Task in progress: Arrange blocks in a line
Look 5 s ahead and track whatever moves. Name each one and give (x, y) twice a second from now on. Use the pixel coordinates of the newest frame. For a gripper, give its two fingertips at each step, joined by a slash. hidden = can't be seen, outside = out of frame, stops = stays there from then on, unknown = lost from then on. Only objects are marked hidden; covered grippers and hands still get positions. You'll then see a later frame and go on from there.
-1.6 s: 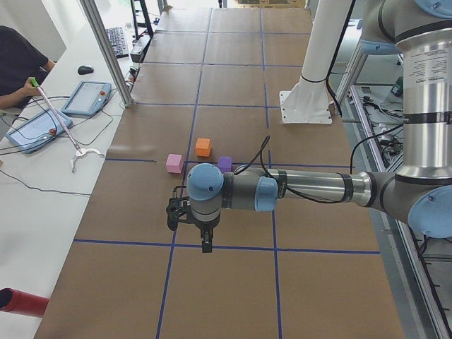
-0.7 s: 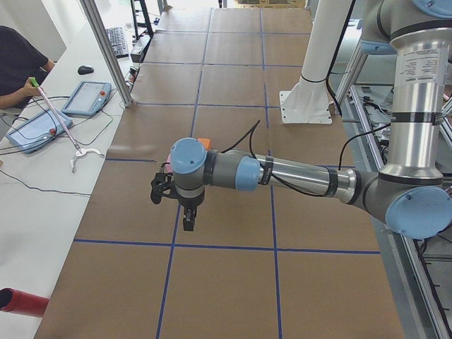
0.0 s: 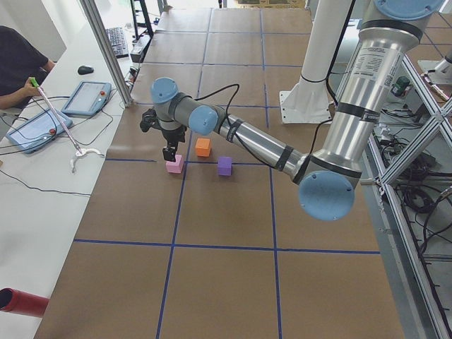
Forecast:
orange block: (203, 147) (203, 147) (203, 147) (203, 147) (203, 147) (203, 147) (203, 147) (197, 141) (192, 149) (188, 157) (192, 159)
black robot gripper: (169, 161)/(171, 154) (180, 153)/(182, 146) (191, 145)/(192, 139) (196, 148)/(197, 141) (199, 152)/(200, 145) (199, 153)/(201, 147) (199, 153)/(200, 147) (193, 146)/(194, 141) (187, 154)/(189, 148) (182, 162)/(184, 156) (186, 165)/(188, 158)

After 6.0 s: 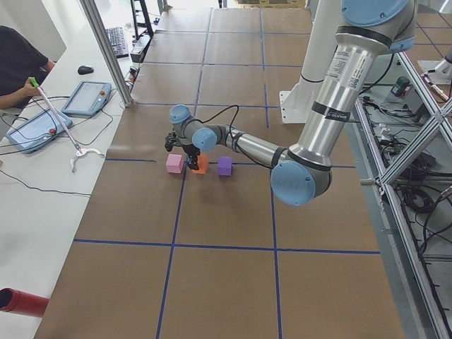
black robot gripper: (194, 169)/(195, 163) (194, 170)/(195, 163) (194, 170)/(195, 164) (194, 170)/(196, 164) (193, 171)/(196, 163) (189, 167)/(192, 159) (184, 160)/(186, 153) (178, 162)/(181, 155) (171, 193)/(174, 185) (165, 224)/(168, 214) (171, 231)/(174, 221)

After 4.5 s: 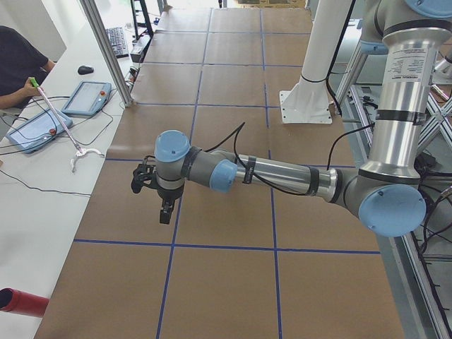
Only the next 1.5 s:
black robot gripper: (165, 223)/(167, 214) (171, 231)/(174, 221) (175, 236)/(178, 226) (179, 240)/(181, 230)

